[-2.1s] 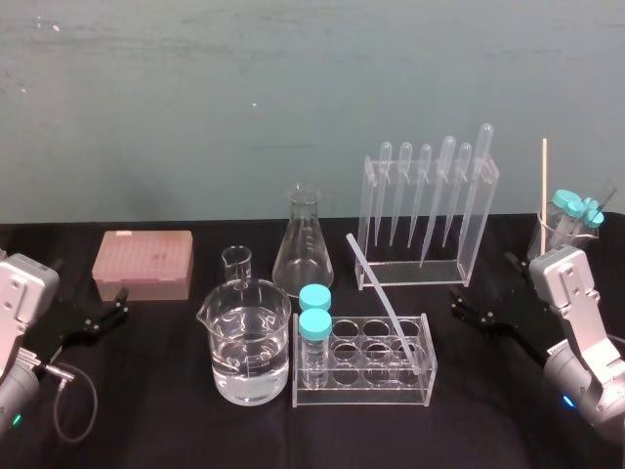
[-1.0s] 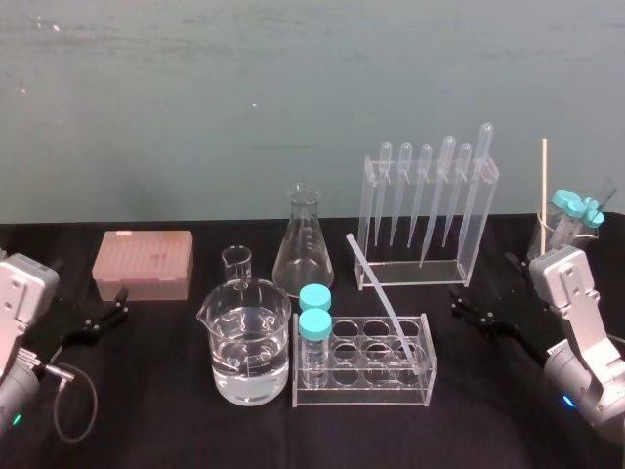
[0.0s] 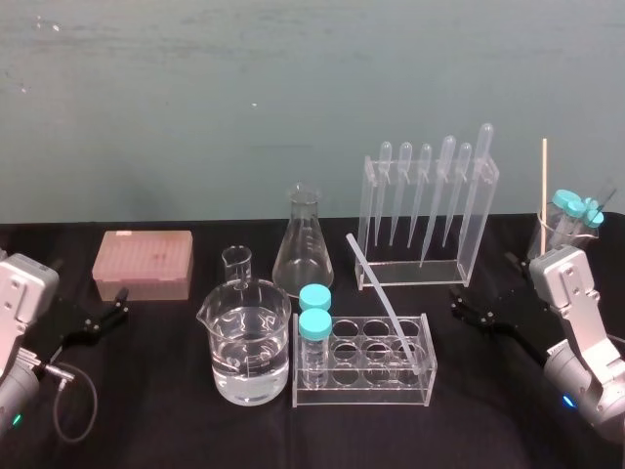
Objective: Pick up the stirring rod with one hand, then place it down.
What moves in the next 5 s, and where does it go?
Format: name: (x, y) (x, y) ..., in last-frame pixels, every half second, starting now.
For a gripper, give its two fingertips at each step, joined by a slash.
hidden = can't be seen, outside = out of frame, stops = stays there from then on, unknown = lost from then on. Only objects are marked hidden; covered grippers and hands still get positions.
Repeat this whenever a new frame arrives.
translucent white stirring rod: (384, 304) (384, 304) (384, 304) (384, 304) (384, 304) (384, 304) (384, 304) (384, 304) (386, 285) (389, 262) (399, 203)
robot's right gripper: (454, 287)/(505, 259) (454, 287)/(505, 259) (450, 228)/(508, 200) (378, 223)/(430, 185) (338, 250)/(381, 217) (335, 266)/(376, 237) (335, 267)/(376, 238) (340, 261)/(369, 242) (353, 255)/(361, 249) (362, 234)/(366, 232) (387, 141)/(391, 138)

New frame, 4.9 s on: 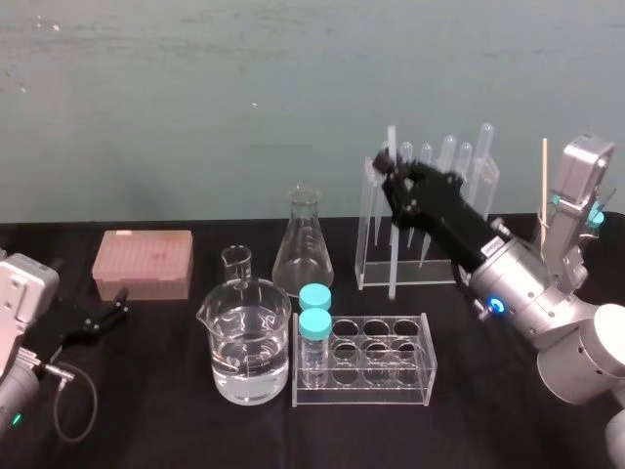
translucent white stirring rod: (394, 212) (412, 192) (417, 207) (419, 212) stops
robot's right gripper: (379, 157)/(383, 155) (405, 145)/(409, 142) (405, 164)/(410, 161) stops

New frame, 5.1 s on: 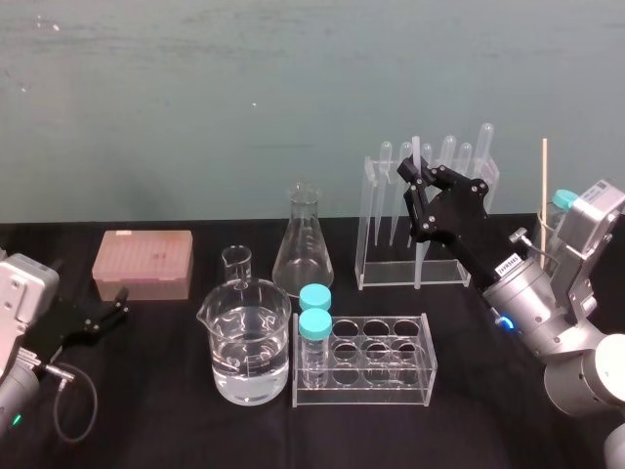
translucent white stirring rod: (419, 212) (419, 212) (416, 219) (407, 236) (398, 261) (392, 279) (388, 289) (386, 289) (385, 304) stops
robot's right gripper: (405, 162)/(409, 159) (405, 162)/(409, 159) (403, 162)/(408, 159) (389, 188)/(393, 184) (376, 217)/(380, 213) (366, 239)/(369, 236) (363, 245)/(366, 241) (360, 245)/(368, 237) (349, 253)/(374, 226) (346, 250)/(386, 210) (416, 177)/(469, 148)

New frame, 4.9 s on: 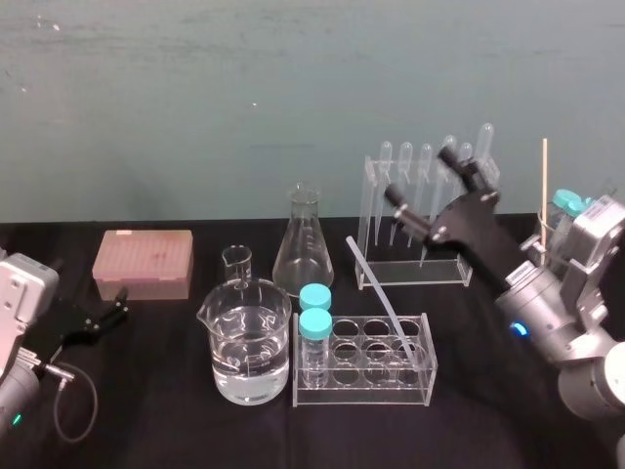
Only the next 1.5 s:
robot's right gripper: (398, 181)/(449, 149) (437, 234)/(487, 211) stops

